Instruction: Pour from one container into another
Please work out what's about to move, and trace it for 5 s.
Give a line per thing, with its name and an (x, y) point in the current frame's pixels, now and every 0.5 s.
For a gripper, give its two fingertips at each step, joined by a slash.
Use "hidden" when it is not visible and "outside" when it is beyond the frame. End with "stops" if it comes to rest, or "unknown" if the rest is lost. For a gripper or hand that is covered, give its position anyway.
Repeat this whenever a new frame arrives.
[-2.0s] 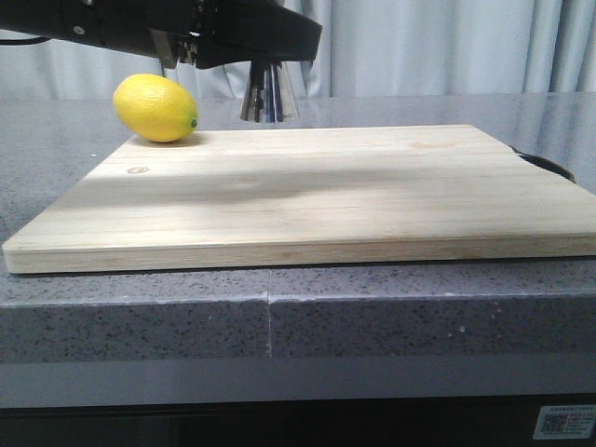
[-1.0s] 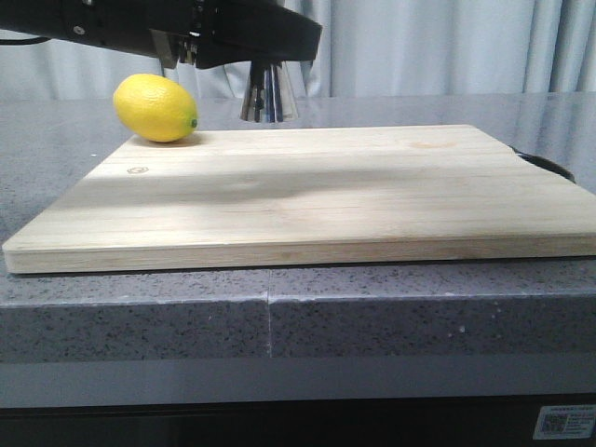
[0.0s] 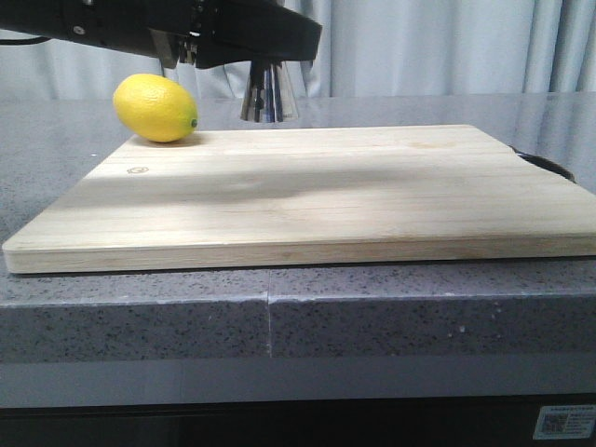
small glass beaker: hidden hidden hidden hidden hidden hidden (492, 11) (463, 56) (439, 94) (436, 105) (434, 110)
robot's right gripper: outside outside outside outside outside outside outside (430, 65)/(460, 56) (422, 98)/(450, 90) (418, 101)/(446, 93) (416, 117)/(444, 108)

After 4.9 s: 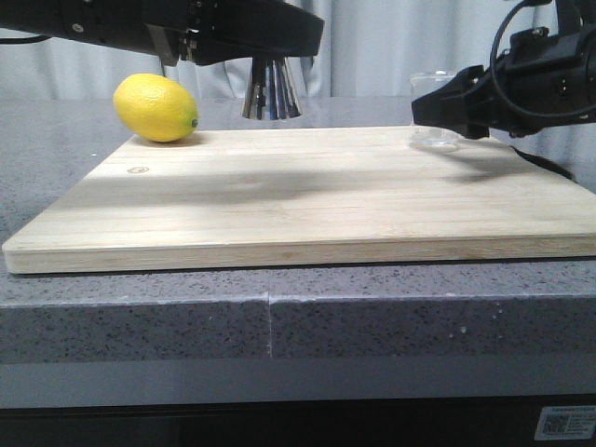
steel jigger: (269, 42) (269, 42) (269, 42) (268, 43) (267, 45) (265, 46) (263, 48) (261, 50) (256, 59) (248, 80) (249, 84)
robot's left gripper: (313, 36)/(317, 36) (313, 36)/(317, 36) (313, 36)/(317, 36) (313, 37)/(316, 37) (312, 39)/(315, 39) (311, 41)/(315, 41) (308, 47)/(312, 47) (304, 46)/(309, 47) (299, 67)/(304, 68) (287, 91)/(291, 93) (286, 92)/(291, 94)
robot's right gripper: (417, 110)/(445, 101) (413, 117)/(440, 109) (413, 116)/(440, 109) (412, 116)/(448, 108) (415, 121)/(451, 112) (423, 83)/(461, 75) (442, 6)/outside outside outside stops

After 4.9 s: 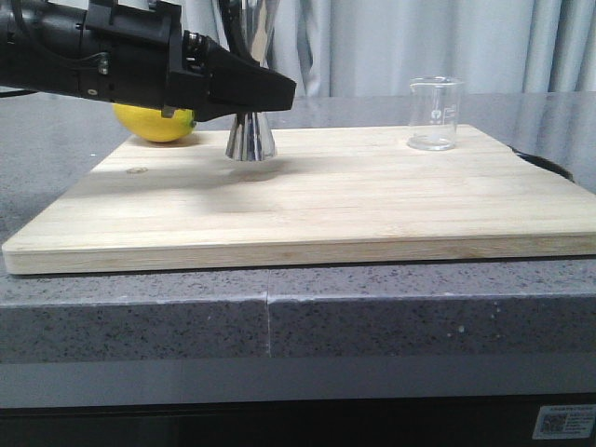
steel jigger: (249, 81) (251, 96) (226, 91) (228, 91) (229, 100) stops
robot's left gripper: (286, 92)/(291, 94) (287, 109)/(291, 112) (264, 103)/(268, 105) (264, 106)/(268, 108) (267, 114)/(271, 116) (267, 114)/(271, 116) (267, 114)/(271, 116) (265, 114)/(274, 118) (263, 114)/(277, 119) (240, 126)/(251, 126) (239, 136)/(249, 137)

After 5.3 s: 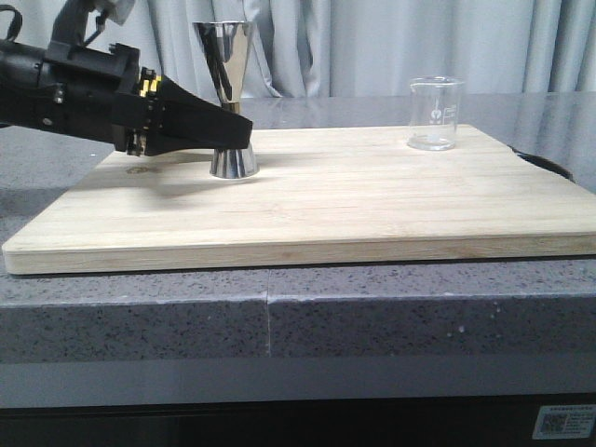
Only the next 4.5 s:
robot's left gripper: (238, 135)/(247, 136) (207, 110)/(214, 111) (150, 70)/(156, 67) outside outside stops

